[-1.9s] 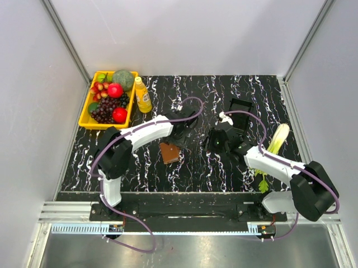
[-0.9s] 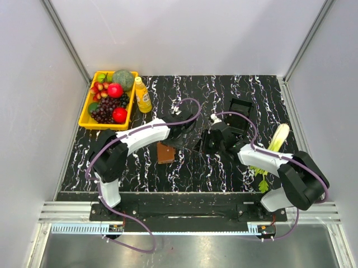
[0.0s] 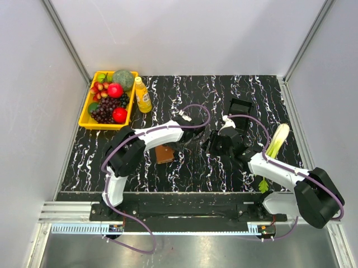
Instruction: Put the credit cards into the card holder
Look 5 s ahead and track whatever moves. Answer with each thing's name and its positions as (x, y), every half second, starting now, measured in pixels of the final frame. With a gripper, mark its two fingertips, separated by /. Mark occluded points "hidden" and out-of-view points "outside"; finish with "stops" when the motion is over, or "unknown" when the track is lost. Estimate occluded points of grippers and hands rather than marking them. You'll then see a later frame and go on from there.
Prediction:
robot's left gripper: (164, 145)/(171, 147) (167, 148)/(167, 148) (168, 146)/(168, 146) (165, 149)/(165, 149) (165, 148)/(165, 148) (148, 152)/(156, 150) (151, 158)/(154, 156) (162, 153)/(165, 152) (160, 151)/(164, 149) (141, 150)/(149, 146) (148, 152)/(154, 149)
robot's right gripper: (201, 146)/(205, 146) (201, 146)/(205, 146) (201, 146)/(205, 147) (186, 145)/(186, 145) (174, 149)/(174, 149) (170, 154)/(170, 154) (166, 153)/(166, 153) (167, 152)/(168, 152) (167, 148)/(167, 148) (160, 148)/(165, 147) (160, 148)/(165, 147)

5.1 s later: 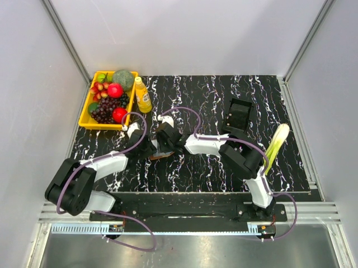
brown leather card holder: (161, 148) (172, 144) (174, 143) (174, 143) (174, 143) (174, 143) (175, 143) (174, 142) (171, 142) (173, 141) (176, 143)
robot's left gripper: (149, 151)/(155, 148) (159, 144)/(159, 144) (160, 143)/(160, 143) (160, 145)/(160, 145) (160, 145)/(160, 145) (160, 145)/(160, 145) (161, 145)/(161, 145) stops
robot's right gripper: (160, 148)/(165, 147) (170, 144)/(174, 144) (183, 143)/(186, 143) (182, 141)/(183, 141) (173, 145)/(176, 145) (186, 144)/(190, 144) (191, 145)/(194, 145) (188, 144)/(188, 144) (171, 141)/(171, 141) (182, 140)/(182, 140) (192, 144)/(192, 144)

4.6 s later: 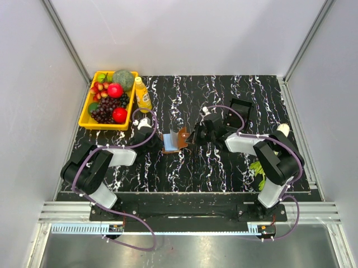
brown leather card holder: (175, 141) (177, 144) (176, 148) (173, 152) (172, 154) (170, 154) (169, 155) (168, 155) (168, 154) (171, 151) (171, 151)
robot's left gripper: (164, 144)/(164, 144) (163, 144)/(163, 144) (161, 149)/(161, 149) (161, 148)/(161, 148) (160, 151)/(160, 151) (159, 150)/(159, 150) (156, 150)/(156, 150) (146, 157)/(150, 155) (158, 146)/(160, 145) (165, 149)/(165, 149) (162, 151)/(162, 151)
robot's right gripper: (186, 141)/(186, 141) (193, 144)/(193, 144) (188, 132)/(190, 132) (171, 142)/(172, 142) (166, 139)/(168, 139) (165, 148)/(166, 148) (174, 156)/(175, 156) (173, 155)/(174, 155) (172, 154)/(173, 154) (175, 149)/(177, 149) (182, 142)/(184, 142)

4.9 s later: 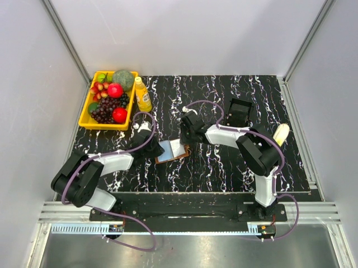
black plastic card tray: (238, 117) (238, 117) (238, 117) (237, 117) (235, 120) (223, 127) (212, 131) (212, 132) (213, 132) (214, 138) (214, 145)
robot's left gripper: (163, 150)/(163, 150) (159, 153)/(160, 153) (149, 147)/(155, 145) (147, 144)/(156, 142) (157, 152)/(165, 150) (165, 152)/(172, 151) stops
robot's right gripper: (182, 142)/(184, 142) (183, 143)/(186, 143) (207, 116)/(212, 116) (230, 123)/(234, 124) (229, 127)/(233, 128) (207, 138)/(211, 138) (203, 131)/(212, 130) (223, 121)/(233, 122) (222, 125)/(226, 126) (222, 139)/(223, 139) (229, 142)/(230, 143)

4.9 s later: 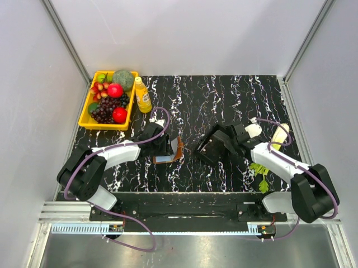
black plastic card tray: (214, 145) (215, 144) (216, 144) (216, 143) (217, 142) (218, 142) (219, 141) (219, 140) (220, 139) stops
robot's right gripper: (228, 144)/(229, 145) (227, 134)/(235, 139) (215, 122)/(228, 120) (213, 136)/(225, 132) (214, 139)/(222, 134) (215, 139)/(222, 135) (216, 136)/(218, 135) (213, 136)/(219, 134) (208, 146)/(208, 146) (214, 144)/(215, 144) (213, 134)/(225, 131)

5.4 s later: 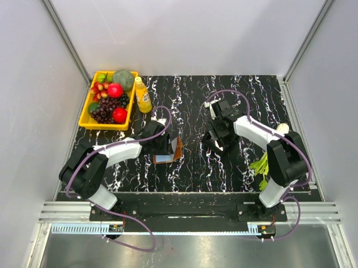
robot's right gripper: (216, 136)/(228, 130) (215, 142)/(228, 134) (218, 137)/(226, 133) (220, 136)/(226, 132) (217, 138)/(230, 132) (217, 138)/(230, 133) (223, 136)/(231, 132) (218, 136)/(232, 130) (220, 136)/(229, 132) (225, 132)/(225, 132) (220, 136)/(231, 131)

